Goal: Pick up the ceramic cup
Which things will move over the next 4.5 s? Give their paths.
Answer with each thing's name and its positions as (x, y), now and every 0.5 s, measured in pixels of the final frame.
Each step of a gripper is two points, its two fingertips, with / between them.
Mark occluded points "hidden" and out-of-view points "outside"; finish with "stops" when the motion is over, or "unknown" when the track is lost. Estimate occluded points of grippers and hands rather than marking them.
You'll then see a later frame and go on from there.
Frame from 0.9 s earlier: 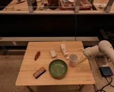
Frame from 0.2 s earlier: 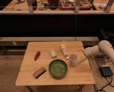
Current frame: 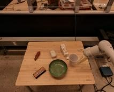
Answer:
translucent white cup: (73, 60) (73, 60) (73, 60) (73, 60) (73, 60) (73, 60) (73, 60) (73, 60) (69, 57) (72, 55)
robot's right gripper: (77, 62)/(77, 51) (77, 62)/(77, 51) (77, 62)/(77, 51) (78, 62)/(77, 51) (80, 66)/(76, 54) (80, 69)/(74, 57) (77, 69)/(72, 57) (74, 66)/(71, 60) (71, 60)/(71, 59) (75, 59)/(74, 58)

